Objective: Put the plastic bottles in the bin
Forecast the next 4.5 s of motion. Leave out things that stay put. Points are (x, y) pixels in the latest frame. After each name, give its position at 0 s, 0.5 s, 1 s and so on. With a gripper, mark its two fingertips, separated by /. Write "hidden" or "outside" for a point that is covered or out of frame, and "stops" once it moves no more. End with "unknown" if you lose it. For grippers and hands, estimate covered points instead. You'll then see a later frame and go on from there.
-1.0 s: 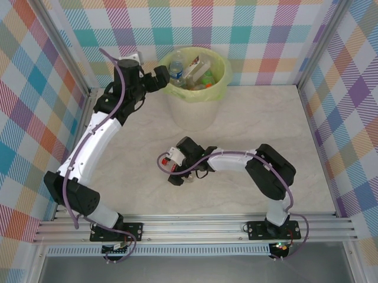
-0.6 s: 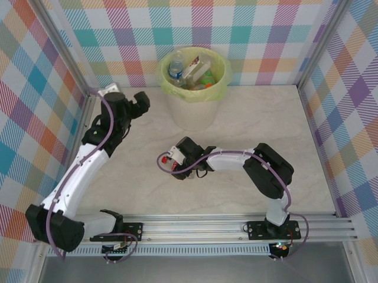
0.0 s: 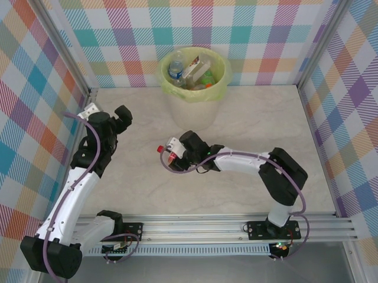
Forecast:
clear bottle with red cap: (175, 160) (177, 122) (190, 84) (194, 76) (195, 80) stops
clear bottle with blue label: (177, 68) (177, 68) (177, 68) (177, 70) (178, 72) (178, 77) stops
clear bottle with white label: (196, 69) (196, 69) (196, 69) (194, 66) (191, 63) stops
robot's left gripper: (103, 123)/(121, 109) (103, 132)/(121, 118) (102, 137)/(119, 122) (99, 138)/(116, 123) (99, 139)/(116, 124) (90, 145)/(108, 129) (101, 151)/(120, 142) (119, 147)/(138, 144) (115, 144)/(135, 140) (115, 144)/(135, 140)
robot's right gripper: (171, 163)/(177, 153) (166, 136)/(174, 124) (185, 79)/(194, 67) (188, 77)/(196, 64) (189, 79)/(202, 58) (212, 101)/(233, 87) (248, 132)/(269, 134) (248, 130)/(269, 131) (243, 139)/(264, 137) (254, 131)/(274, 132)

